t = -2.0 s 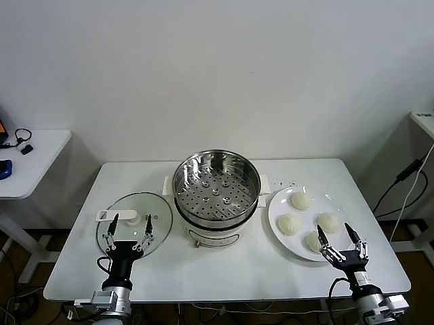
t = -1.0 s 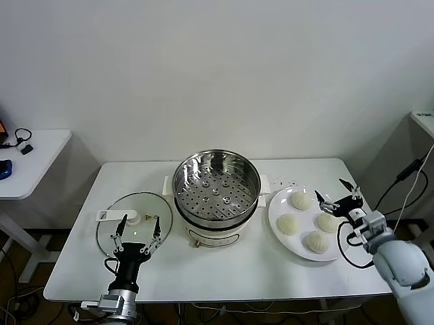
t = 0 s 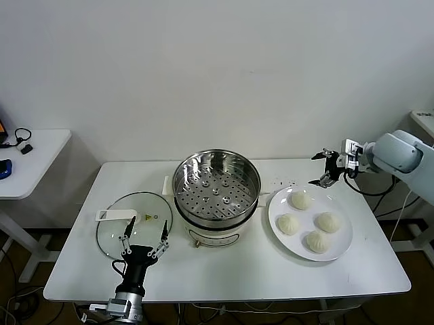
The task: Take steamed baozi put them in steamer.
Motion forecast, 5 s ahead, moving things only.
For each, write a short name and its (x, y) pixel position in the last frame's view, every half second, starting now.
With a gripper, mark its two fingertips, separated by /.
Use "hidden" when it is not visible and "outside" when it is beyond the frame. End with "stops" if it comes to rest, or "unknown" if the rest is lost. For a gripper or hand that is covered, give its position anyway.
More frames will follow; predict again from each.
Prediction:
white baozi: (300, 200) (300, 200) (300, 200) (300, 200) (300, 200) (299, 200) (298, 200) (298, 200) (299, 198) (301, 195) (299, 183)
robot's left gripper: (135, 217)/(166, 221) (137, 217)/(167, 222) (136, 219)/(167, 223) (138, 221)/(168, 226) (139, 223)/(168, 228) (140, 223)/(169, 229) stops
robot's right gripper: (314, 162)/(312, 186) (318, 175)/(323, 198) (309, 177)/(315, 198) (303, 182)/(310, 202) (301, 186)/(308, 206) (299, 188)/(305, 207) (298, 188)/(304, 207) (299, 189)/(305, 208) (300, 191)/(305, 207) (300, 189)/(306, 204) (296, 173)/(304, 189)

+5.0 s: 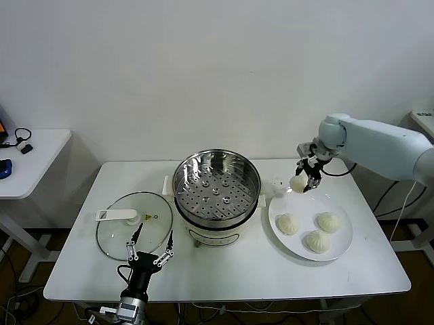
white baozi: (299, 183) (284, 161) (262, 154) (237, 157) (216, 160) (213, 164) (214, 168) (212, 171) stops
robot's left gripper: (143, 224)/(172, 231) (144, 224)/(173, 231) (144, 224)/(173, 231) (142, 223)/(172, 231) (143, 223)/(173, 231) (144, 224)/(173, 231) (144, 224)/(173, 231) (144, 223)/(173, 231) (146, 224)/(175, 231) (148, 224)/(177, 232) (152, 224)/(180, 232)
robot's right gripper: (296, 173)/(304, 189) (282, 149)/(293, 165) (241, 144)/(258, 158) (213, 153)/(233, 160) (207, 154)/(227, 159) (202, 160)/(221, 165) (204, 164)/(223, 170) (199, 160)/(223, 167) (211, 152)/(236, 159) (232, 150)/(258, 159) (258, 154)/(283, 169)

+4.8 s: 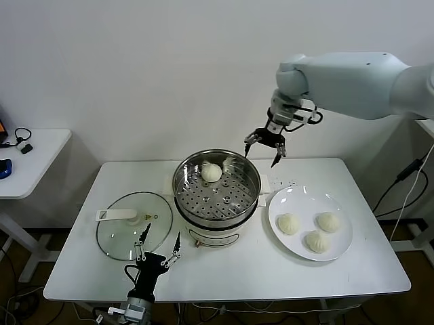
white baozi: (288, 224) (288, 224) (288, 224) (288, 224) (288, 224) (288, 224) (287, 224) (286, 223) (288, 220) (292, 198) (278, 174)
robot's right gripper: (247, 155)/(272, 166) (278, 154)/(298, 173) (294, 172)/(303, 196) (292, 191)/(298, 214) (289, 201)/(294, 224) (287, 211)/(293, 233) (286, 211)/(293, 233) (287, 212)/(292, 230) (289, 210)/(293, 224) (293, 189)/(297, 204) (279, 163)/(284, 178)

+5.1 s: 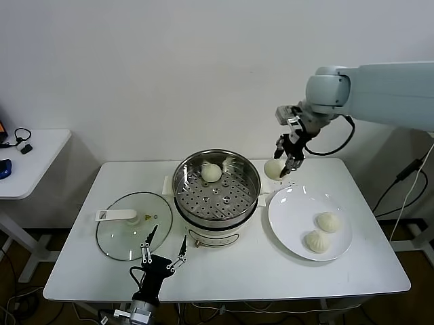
white baozi: (275, 169) (237, 163) (207, 173) (195, 182) (193, 188) stops
robot's right gripper: (273, 159)/(279, 174) (235, 153)/(240, 169) (204, 164)/(209, 179) (193, 173)/(197, 187) (190, 171)/(195, 191) (204, 164)/(210, 186) (246, 157)/(253, 180) (283, 175)/(292, 198) (302, 195)/(313, 218) (311, 210)/(322, 234) (316, 221)/(327, 244)

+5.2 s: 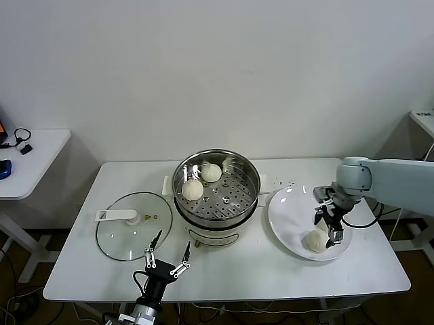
white baozi: (317, 241) (317, 241) (317, 234) (315, 222) (316, 205) (293, 179) (259, 179) (226, 194) (216, 204) (217, 207) (217, 207)
robot's right gripper: (316, 223)/(326, 246) (314, 228)/(324, 251) (316, 232)/(321, 245) (314, 218)/(319, 228) (316, 197)/(322, 207) (295, 167)/(304, 175) (251, 164)/(261, 170) (218, 186)/(229, 190) (209, 198)/(220, 201) (204, 197)/(225, 203) (211, 186)/(238, 193)

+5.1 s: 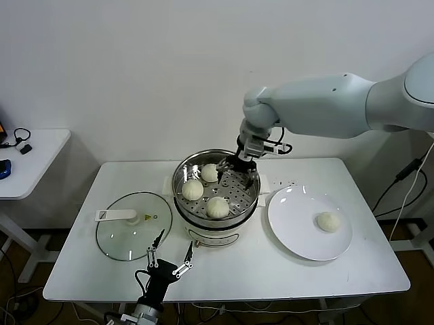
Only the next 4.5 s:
white baozi: (328, 222) (328, 222) (328, 222) (328, 222) (328, 222) (328, 222) (328, 221) (328, 220) (330, 219) (332, 204)
robot's right gripper: (217, 181)/(244, 189) (259, 167)/(283, 182) (303, 179)/(320, 199) (322, 193)/(334, 215) (324, 205)/(335, 226) (326, 209)/(336, 229) (328, 209)/(338, 229) (327, 210)/(334, 226) (330, 208)/(337, 224) (333, 194)/(341, 210)

